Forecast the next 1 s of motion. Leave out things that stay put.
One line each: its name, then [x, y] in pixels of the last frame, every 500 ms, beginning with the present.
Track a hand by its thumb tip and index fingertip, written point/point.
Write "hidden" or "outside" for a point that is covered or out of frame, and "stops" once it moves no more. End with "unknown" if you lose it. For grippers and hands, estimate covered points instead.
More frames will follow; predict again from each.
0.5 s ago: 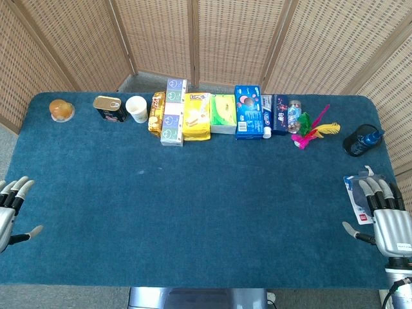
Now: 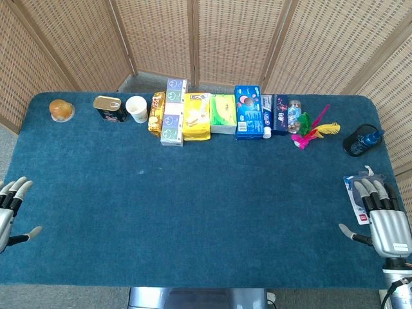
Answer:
right robot hand: [340, 225]/[355, 182] [293, 234]/[285, 191] [245, 255]/[229, 211]

